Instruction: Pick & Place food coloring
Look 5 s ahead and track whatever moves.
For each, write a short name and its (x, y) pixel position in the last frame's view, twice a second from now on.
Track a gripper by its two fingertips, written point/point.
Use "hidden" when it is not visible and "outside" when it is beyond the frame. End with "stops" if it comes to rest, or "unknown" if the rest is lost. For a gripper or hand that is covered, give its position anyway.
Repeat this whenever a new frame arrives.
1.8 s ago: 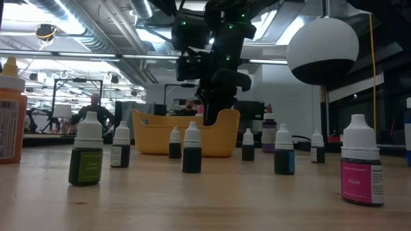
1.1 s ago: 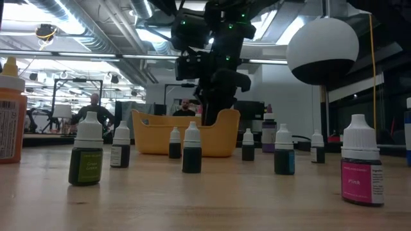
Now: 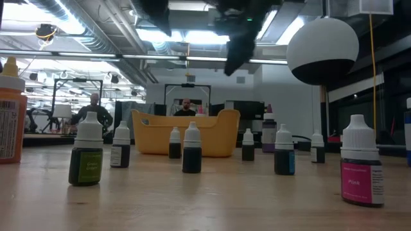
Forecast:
red squeeze bottle: hidden hidden hidden hidden hidden hidden hidden (205, 109) (213, 60) (213, 44) (216, 40)
robot's left gripper: (172, 39)/(170, 38) (180, 81)/(169, 82) (188, 119)/(176, 122) (196, 123)/(183, 128) (199, 131)/(187, 136) (195, 138)/(183, 143) (189, 145)/(179, 148) (201, 121)/(196, 124) (210, 57)/(210, 58) (210, 46)/(211, 48) (215, 42)/(215, 43)
robot's right gripper: (225, 73)/(227, 75) (248, 39)/(250, 41) (251, 31)/(253, 33) (252, 32)/(253, 33) (252, 32)/(253, 34) (252, 32)/(253, 34) (252, 32)/(253, 34) (252, 33)/(254, 35) (248, 24)/(249, 28) (228, 26)/(234, 33) (224, 29)/(229, 37)

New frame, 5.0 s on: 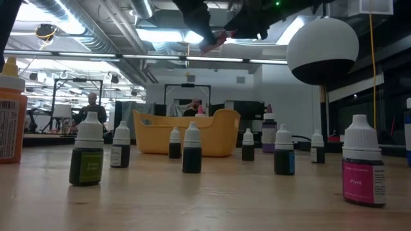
red squeeze bottle: (216, 40) (218, 39) (217, 40) (218, 46) (213, 57) (184, 71) (175, 98) (176, 116) (175, 117) (169, 120) (164, 122)
robot's left gripper: (215, 42)/(215, 43) (218, 39)/(219, 41) (217, 40)/(218, 42) (205, 41)/(204, 46) (167, 18)/(170, 23) (152, 9)/(158, 13) (155, 10)/(161, 13) stops
robot's right gripper: (224, 29)/(229, 37) (224, 30)/(227, 35) (224, 29)/(226, 33) (223, 27)/(225, 31) (219, 47)/(220, 51) (183, 56)/(184, 60) (177, 86)/(179, 88) (177, 107)/(179, 107) (176, 108)/(178, 108) (175, 111)/(177, 112) (173, 110)/(175, 111)

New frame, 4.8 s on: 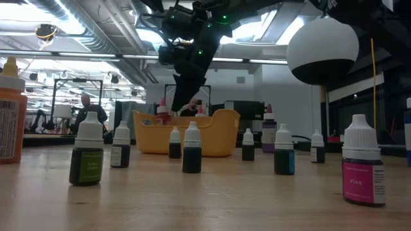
small dark dropper bottle: (175, 143) (175, 143) (175, 143) (175, 143) (175, 143) (175, 143) (175, 143) (175, 143) (175, 143) (180, 135) (182, 74)
robot's left gripper: (157, 11)/(163, 12) (158, 10)/(163, 12) (155, 18)/(156, 16) (154, 49)/(160, 42) (162, 93)/(181, 84) (168, 112)/(189, 107) (164, 128)/(186, 127) (169, 140)/(190, 140) (174, 143)/(187, 143) (178, 142)/(183, 142) (184, 77)/(189, 76)
robot's right gripper: (173, 111)/(175, 111) (181, 94)/(183, 95) (218, 66)/(220, 69) (267, 30)/(268, 34) (280, 19)/(278, 23) stops

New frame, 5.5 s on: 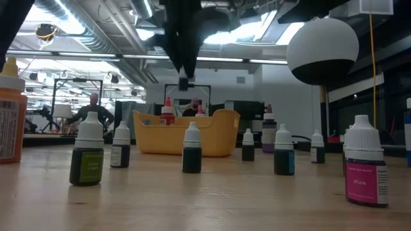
small dark dropper bottle: (183, 77) (184, 118) (189, 132) hidden hidden hidden hidden hidden hidden hidden hidden
robot's left gripper: (185, 80)/(189, 79) (187, 114)/(190, 114) (193, 130)/(196, 129) (192, 133)/(196, 133) (192, 135)/(198, 134) (198, 123)/(206, 122) (187, 63)/(193, 60) (104, 48)/(112, 39) (128, 89)/(154, 84) (117, 137)/(142, 135) (120, 146)/(137, 144)
robot's right gripper: (282, 19)/(278, 22) (283, 21)/(279, 24) (283, 21)/(279, 24) (283, 21)/(279, 24) (283, 21)/(279, 24) (283, 21)/(279, 24) (283, 21)/(279, 24) (279, 28)/(275, 31) (277, 34)/(272, 36) stops

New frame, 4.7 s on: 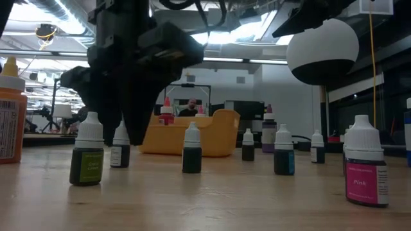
white-labeled dropper bottle: (121, 145) (125, 146) (121, 138) (157, 64) (166, 101) (161, 126) (161, 133) hidden hidden hidden hidden
robot's left gripper: (114, 146)/(136, 145) (125, 145)/(137, 145) (126, 137)/(132, 136) (158, 66)/(164, 65) (167, 100)/(171, 99) (162, 124)/(166, 123) (163, 130)/(167, 130) (163, 131)/(167, 131) (160, 140)/(165, 140) (161, 138)/(169, 138) (155, 107)/(163, 107)

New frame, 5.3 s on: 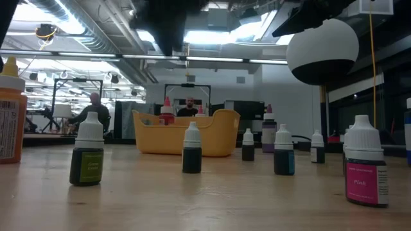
green-labeled dropper bottle: (87, 150) (87, 150) (87, 150) (87, 150) (87, 150) (87, 150) (83, 151) (125, 79) (164, 31) (187, 77) (173, 104)
robot's left gripper: (169, 58)/(176, 53) (117, 12)/outside (101, 65)/(95, 33) (100, 111)/(86, 95) (109, 143)/(101, 137) (100, 144)/(94, 140) (95, 144)/(90, 140) (102, 117)/(100, 112) (171, 22)/(176, 16) (190, 80)/(194, 78) (172, 105)/(176, 104)
robot's right gripper: (277, 33)/(272, 36) (277, 33)/(272, 35) (277, 33)/(272, 35) (279, 37)/(274, 39) (282, 39)/(276, 41) stops

